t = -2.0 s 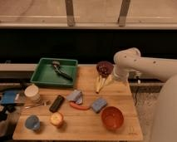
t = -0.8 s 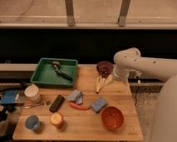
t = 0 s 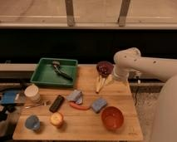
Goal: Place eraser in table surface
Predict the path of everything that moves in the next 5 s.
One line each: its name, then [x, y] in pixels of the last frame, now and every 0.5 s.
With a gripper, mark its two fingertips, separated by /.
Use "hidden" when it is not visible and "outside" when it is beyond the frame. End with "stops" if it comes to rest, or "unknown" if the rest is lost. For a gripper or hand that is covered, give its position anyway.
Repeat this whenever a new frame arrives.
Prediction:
robot's right gripper: [108, 84]/[126, 84] [107, 84]/[125, 84] [94, 82]/[112, 81] [73, 84]/[91, 80] [74, 84]/[91, 80] [66, 88]/[83, 81] [55, 96]/[72, 87] [54, 101]/[70, 91] [53, 101]/[70, 91] [52, 103]/[68, 94] [51, 104]/[68, 97]

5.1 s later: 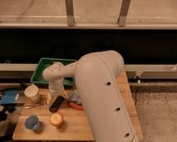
black rectangular eraser: [57, 104] [56, 105] [56, 106] [58, 104] [60, 98] [62, 89] [63, 90] [61, 93] [60, 96] [59, 98] [58, 101]
robot's right gripper: [51, 104]/[68, 97] [51, 106]/[65, 100] [56, 104]/[60, 103] [59, 101]/[60, 101] [60, 94]/[62, 94] [63, 85]/[64, 84] [64, 85]/[65, 84] [62, 88]/[63, 87] [58, 92]/[59, 91] [55, 96]/[61, 94] [51, 100]/[66, 94]

